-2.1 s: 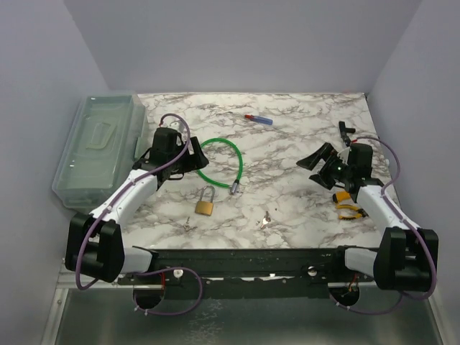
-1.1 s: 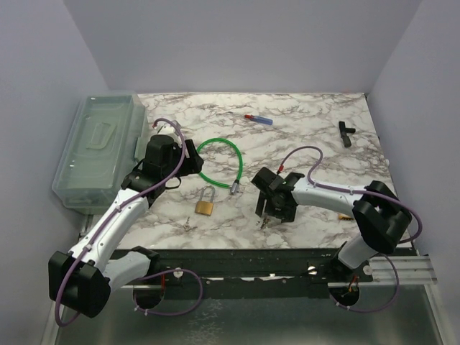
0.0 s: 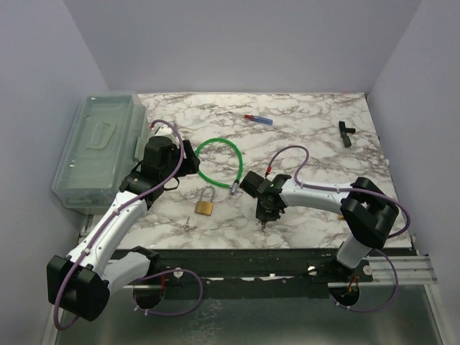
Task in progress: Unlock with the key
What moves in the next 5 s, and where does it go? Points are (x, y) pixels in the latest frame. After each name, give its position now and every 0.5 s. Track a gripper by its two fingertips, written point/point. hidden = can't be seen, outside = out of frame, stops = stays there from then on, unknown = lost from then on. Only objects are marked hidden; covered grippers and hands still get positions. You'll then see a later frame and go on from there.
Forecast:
small silver keys: (264, 223) (264, 223) (264, 223) (264, 223) (264, 224) (264, 226) (264, 226) (261, 225) (259, 216) (255, 210) (252, 207)
robot's left gripper: (182, 162)/(198, 160) (184, 162)/(201, 161) (204, 167)/(217, 167) (232, 195)/(244, 199) (208, 174)/(224, 181) (205, 182)/(222, 189) (215, 191)/(229, 200) (225, 193)/(238, 200) (229, 199)/(240, 204) (237, 206)/(244, 214) (242, 210)/(247, 221)
robot's right gripper: (263, 219)/(266, 220) (264, 219)/(267, 220) (263, 213)/(263, 213) (263, 208)/(269, 211) (260, 220)/(274, 222) (261, 221)/(268, 221) (262, 221)/(264, 221) (262, 219)/(262, 219) (262, 214)/(262, 214) (260, 205)/(260, 205) (256, 200)/(256, 200)

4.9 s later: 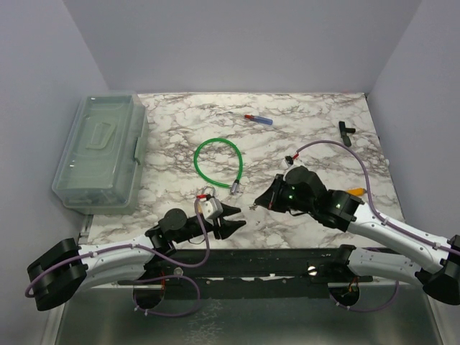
small silver keys: (253, 207) (250, 208) (249, 209) (247, 209) (253, 193) (249, 216) (242, 229) (238, 232) (236, 235) (236, 236) (239, 234)
robot's left gripper: (241, 210)/(246, 221) (244, 208)/(248, 218) (247, 208)/(249, 214) (246, 209)/(246, 209) (248, 194)/(248, 194) (243, 222)/(243, 222) (238, 238)/(238, 238) (233, 242)/(233, 242) (232, 242)/(232, 242) (230, 240)/(232, 242) (222, 225)/(233, 237)
robot's right gripper: (257, 201)/(257, 201) (254, 204)/(254, 204) (252, 206)/(252, 206) (248, 206)/(257, 206) (263, 201)/(276, 195) (255, 215)/(262, 198) (243, 232)/(243, 216) (241, 236)/(240, 228) (239, 234)/(239, 231) (240, 234)/(240, 234) (248, 226)/(248, 226)

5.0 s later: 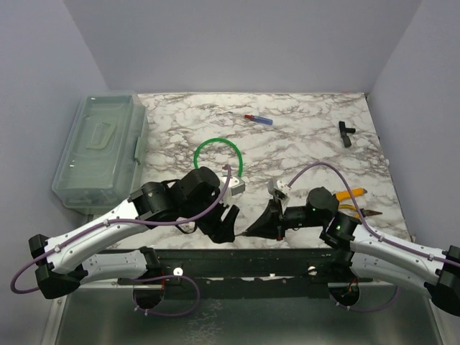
small silver keys: (239, 234) (264, 203) (277, 203) (282, 206) (284, 204) (280, 200) (269, 190) (260, 174) (255, 169) (252, 170) (251, 169)
green cable lock: (218, 165) (218, 165) (218, 165) (218, 164) (217, 162) (217, 156) (225, 153) stops
robot's left gripper: (223, 227)/(234, 239) (216, 201)/(234, 210) (230, 176)/(246, 182) (233, 180)/(240, 183) (236, 180)/(237, 181) (242, 165)/(243, 165) (250, 155)/(251, 155) (246, 151)/(247, 150) stops
robot's right gripper: (246, 231)/(246, 231) (267, 204)/(267, 204) (282, 205)/(282, 205) (286, 207)/(286, 207) (290, 207)/(290, 207) (286, 205)/(286, 205) (274, 195)/(274, 195) (263, 178)/(263, 178) (257, 168)/(257, 168) (254, 173)/(254, 173) (254, 173)/(254, 173)

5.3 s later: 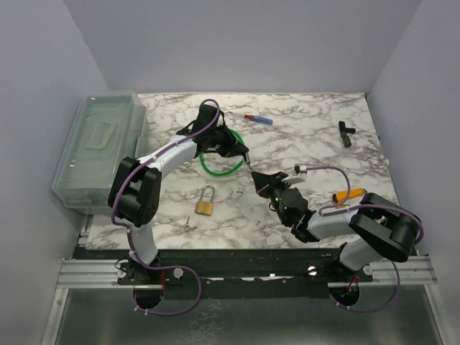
small silver keys: (250, 168) (250, 168) (249, 168) (251, 167) (252, 167) (251, 167) (250, 166) (250, 164) stops
robot's right gripper: (253, 172)/(253, 172) (254, 172)/(254, 172) (254, 172)/(254, 172) (255, 170)/(255, 170) (255, 171)/(255, 171) (256, 171)/(256, 171) (254, 168)/(254, 168) (253, 166)/(253, 166) (250, 161)/(250, 161) stops

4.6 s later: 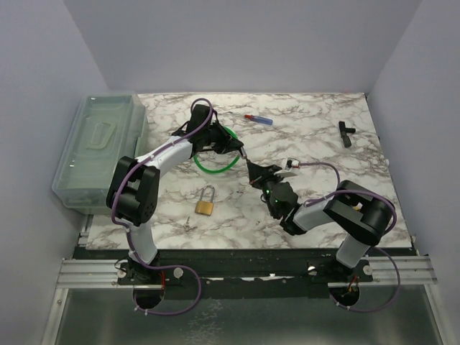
small silver keys: (247, 159) (250, 160) (251, 160) (252, 159) (253, 156) (254, 154) (259, 151) (262, 150) (261, 153) (266, 165) (267, 170)
green cable lock: (218, 149) (221, 150) (221, 150) (221, 150) (223, 147) (228, 139) (234, 128) (238, 116) (242, 111) (250, 125) (253, 131)
robot's left gripper: (241, 146)/(241, 145) (243, 146)/(244, 145) (244, 145)/(244, 145) (245, 144)/(246, 143) (245, 142)/(246, 142) (247, 138)/(248, 137) (252, 131)/(252, 131) (259, 126)/(260, 126) (261, 126)/(262, 126) (267, 138)/(267, 138) (267, 143)/(267, 143)
robot's right gripper: (250, 162)/(250, 162) (254, 163)/(254, 163) (254, 163)/(254, 163) (254, 160)/(254, 160) (255, 157)/(255, 157) (257, 154)/(257, 154) (259, 150)/(259, 150) (265, 148)/(265, 148) (263, 149)/(263, 149) (270, 157)/(266, 161) (275, 158)/(276, 162)

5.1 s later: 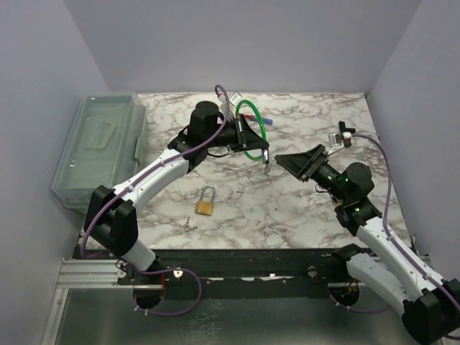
small silver keys: (267, 170) (261, 170) (262, 170) (260, 171) (261, 173) (269, 184) (282, 181) (285, 183) (280, 188) (282, 188) (287, 183)
green cable lock: (252, 131) (244, 134) (243, 136) (243, 136) (243, 139) (247, 159) (254, 166) (255, 170) (252, 174) (253, 175) (256, 174)
robot's left gripper: (266, 143)/(266, 143) (260, 143)/(261, 143) (259, 145)/(260, 144) (259, 145)/(260, 145) (259, 146)/(260, 146) (252, 147)/(266, 143) (253, 144)/(266, 145) (254, 166)/(264, 182) (261, 179)/(268, 190) (267, 191)/(268, 192) (264, 193)/(265, 194)
robot's right gripper: (277, 155)/(279, 159) (266, 150)/(281, 155) (254, 156)/(269, 157) (257, 157)/(267, 157) (257, 157)/(262, 158) (264, 169)/(268, 169) (279, 164)/(283, 166) (282, 171)/(284, 173) (276, 176)/(278, 178) (280, 176)/(282, 179) (281, 174)/(283, 176)

